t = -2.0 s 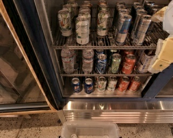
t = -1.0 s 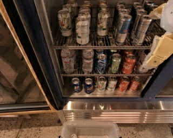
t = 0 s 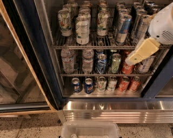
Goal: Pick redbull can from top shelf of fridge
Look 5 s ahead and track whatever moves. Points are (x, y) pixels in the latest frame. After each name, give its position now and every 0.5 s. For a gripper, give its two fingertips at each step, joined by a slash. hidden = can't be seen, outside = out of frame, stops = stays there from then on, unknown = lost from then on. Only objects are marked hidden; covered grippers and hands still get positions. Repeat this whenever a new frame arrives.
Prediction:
robot gripper with yellow fingers: (127, 63)/(143, 20) (123, 58)/(142, 18) (116, 57)/(139, 20) (109, 57)/(134, 25) (104, 56)/(132, 29) (103, 53)/(133, 29) (103, 52)/(133, 28) (101, 49)/(132, 27) (99, 46)/(132, 26) (98, 45)/(133, 24) (96, 43)/(132, 23)

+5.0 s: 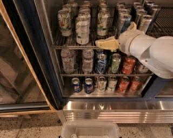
robot gripper with yellow fingers: (96, 43)/(132, 23) (97, 43)/(133, 24) (97, 43)/(132, 25) (98, 40)/(133, 24) (98, 40)/(133, 24) (99, 39)/(134, 24) (99, 39)/(134, 25) (100, 38)/(133, 25) (101, 37)/(133, 25) (102, 36)/(133, 25) (102, 35)/(133, 24)

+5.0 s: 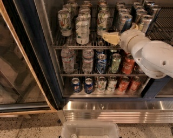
blue and silver Red Bull can: (124, 30) (124, 30) (124, 30) (124, 30) (124, 30) (124, 30) (123, 30) (123, 30) (123, 30) (125, 27) (127, 25)
robot gripper with yellow fingers: (102, 35)/(133, 24) (103, 34)/(133, 24) (104, 33)/(132, 25) (107, 32)/(131, 26) (108, 32)/(131, 26) (111, 30)/(131, 27) (115, 29)/(130, 27) (115, 29)/(130, 27) (115, 29)/(131, 27) (117, 27)/(133, 25) (118, 25)/(135, 23)

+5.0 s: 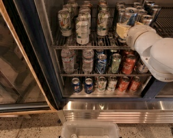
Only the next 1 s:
blue and silver Red Bull can: (127, 25) (130, 23) (132, 22)
robot gripper with yellow fingers: (118, 25)/(135, 23) (119, 22)/(137, 21) (120, 22)/(140, 20)

